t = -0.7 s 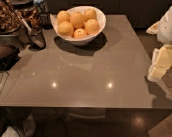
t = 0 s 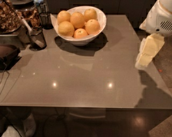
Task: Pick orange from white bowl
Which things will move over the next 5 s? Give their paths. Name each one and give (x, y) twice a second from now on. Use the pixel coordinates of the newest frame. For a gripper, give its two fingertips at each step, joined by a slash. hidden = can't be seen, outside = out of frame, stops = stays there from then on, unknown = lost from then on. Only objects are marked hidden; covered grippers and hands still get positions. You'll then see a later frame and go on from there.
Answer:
white robot gripper: (140, 68)/(140, 28) (130, 57)/(133, 22) (121, 47)/(126, 16) (112, 38)/(119, 12) (104, 35)/(111, 10) (96, 32)/(104, 9) (92, 31)/(99, 10) (90, 32)/(96, 12) (89, 33)/(95, 13) (89, 33)/(95, 14) (90, 34)/(96, 16)

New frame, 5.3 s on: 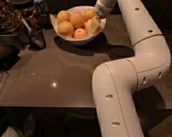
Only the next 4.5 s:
large orange: (92, 27) (92, 27) (92, 27) (91, 25) (89, 21) (88, 18) (87, 16) (86, 13) (84, 9) (87, 5)
white robot gripper: (90, 35)/(95, 17) (90, 34)/(95, 20) (89, 33)/(94, 21) (88, 31)/(93, 20) (86, 27)/(91, 16) (85, 25)/(90, 13) (84, 22)/(89, 11) (83, 19)/(88, 8) (80, 14)/(86, 4) (83, 9)/(89, 1)

